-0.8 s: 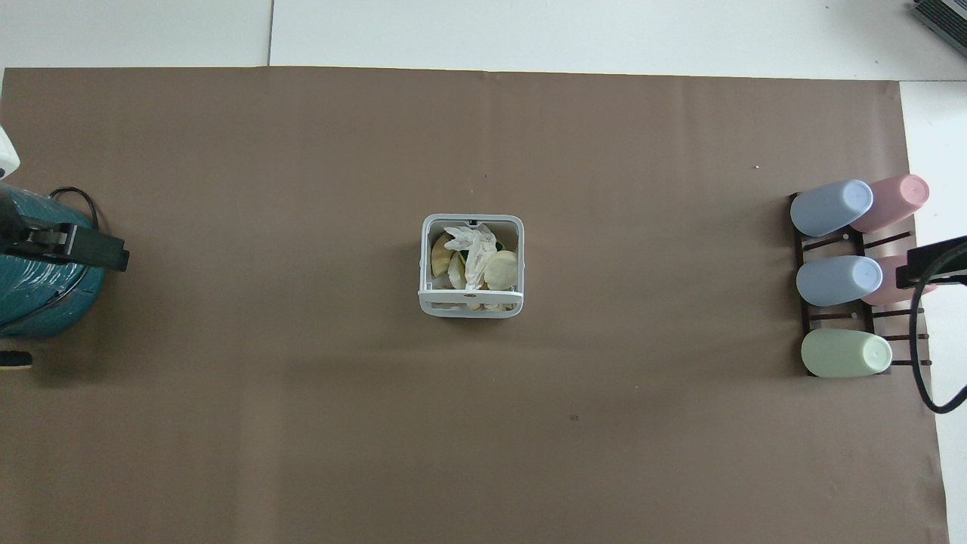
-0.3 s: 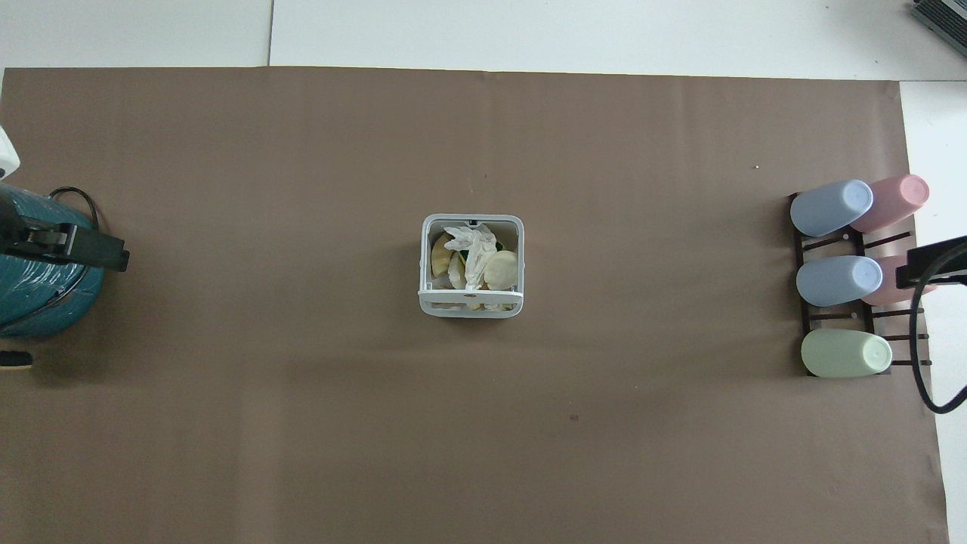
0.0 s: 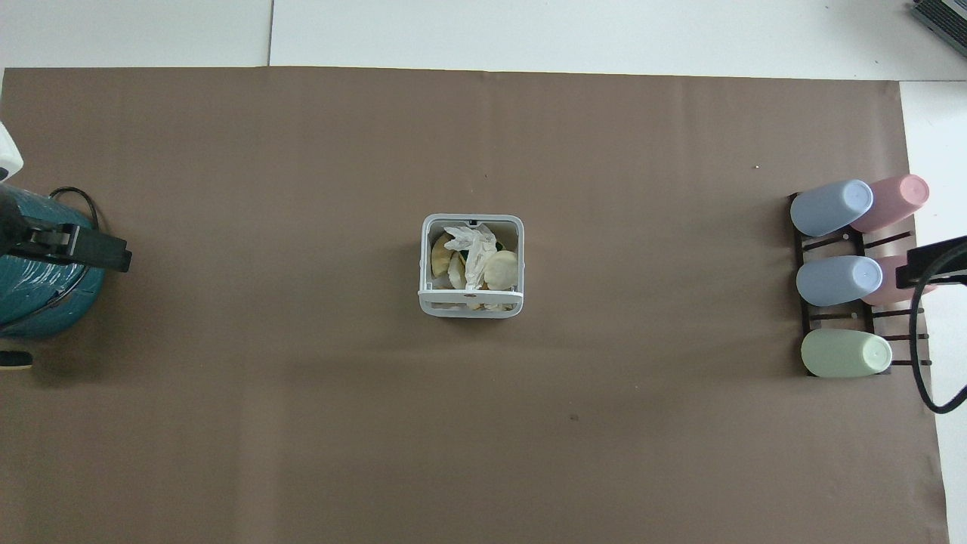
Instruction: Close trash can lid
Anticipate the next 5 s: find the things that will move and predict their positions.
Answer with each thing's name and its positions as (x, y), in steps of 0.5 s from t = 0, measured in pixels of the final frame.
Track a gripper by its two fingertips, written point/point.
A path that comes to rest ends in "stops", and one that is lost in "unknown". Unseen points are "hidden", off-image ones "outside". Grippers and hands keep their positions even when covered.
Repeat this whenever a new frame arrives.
white trash can lid: (471, 302) (471, 302) (471, 302) (471, 302) (471, 302) (471, 291) (471, 275) (471, 267) stops
robot's left gripper: (128, 259)/(42, 248) (237, 259)/(157, 236) (361, 294)/(291, 272) (439, 326)/(406, 316) (467, 305)/(466, 305) (471, 277)/(470, 276) (457, 244)/(456, 244) (468, 225)/(468, 225) (473, 218)/(472, 218) (470, 223)/(456, 222) (384, 223)/(330, 217)

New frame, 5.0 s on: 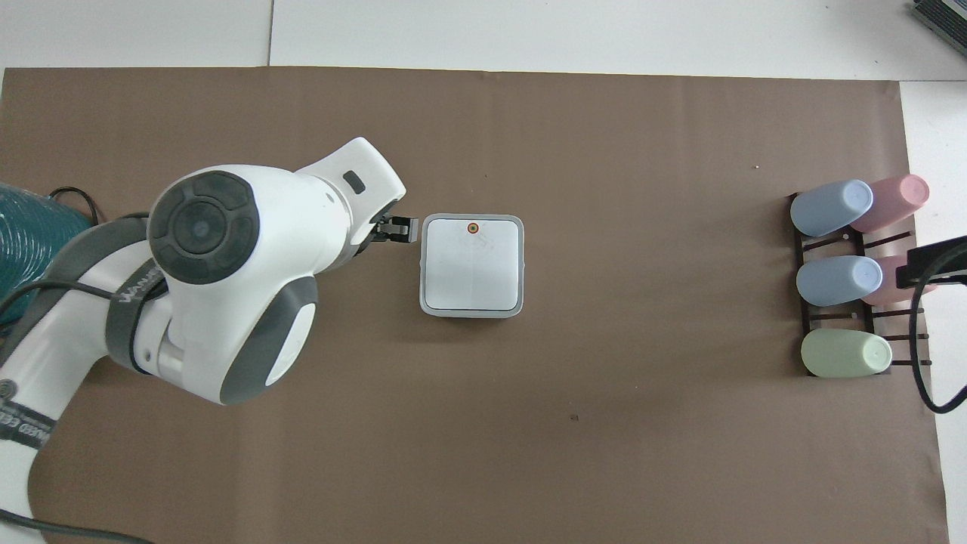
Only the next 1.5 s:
robot's left gripper: (399, 222)/(349, 217) (221, 227)/(147, 209) (132, 236)/(48, 222) (114, 233)/(26, 218)

